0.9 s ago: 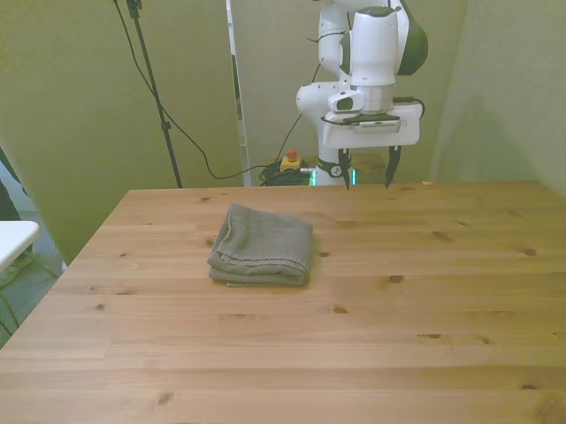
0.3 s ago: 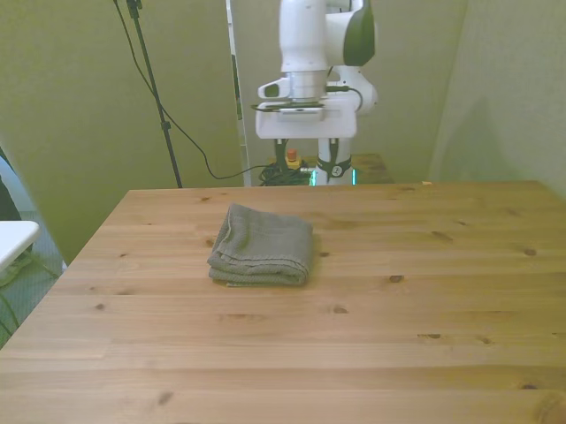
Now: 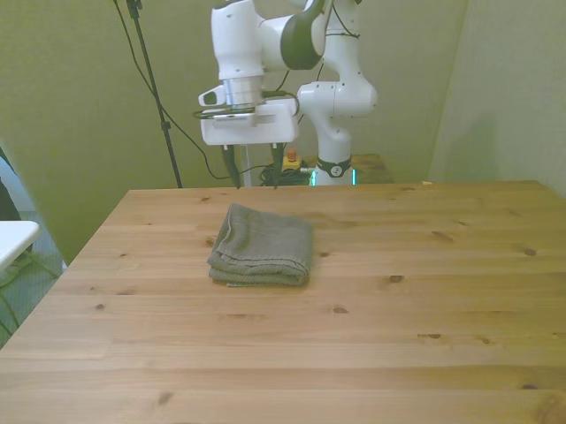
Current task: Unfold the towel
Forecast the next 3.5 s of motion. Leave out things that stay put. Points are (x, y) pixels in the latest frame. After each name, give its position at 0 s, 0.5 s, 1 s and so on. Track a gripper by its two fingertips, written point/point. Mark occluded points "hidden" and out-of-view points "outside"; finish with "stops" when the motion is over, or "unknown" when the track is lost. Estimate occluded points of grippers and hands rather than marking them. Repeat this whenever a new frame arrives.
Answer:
gray towel: (263, 248) (263, 248) (263, 248) (263, 248) (264, 248) (275, 251) (301, 251) (320, 249)
gripper: (249, 183)/(284, 183) (209, 202)/(239, 200) (228, 226)/(258, 217) (232, 228)/(257, 220) (239, 224)/(249, 220) (298, 213)/(299, 213) (365, 211)/(365, 211) (388, 213)/(388, 213)

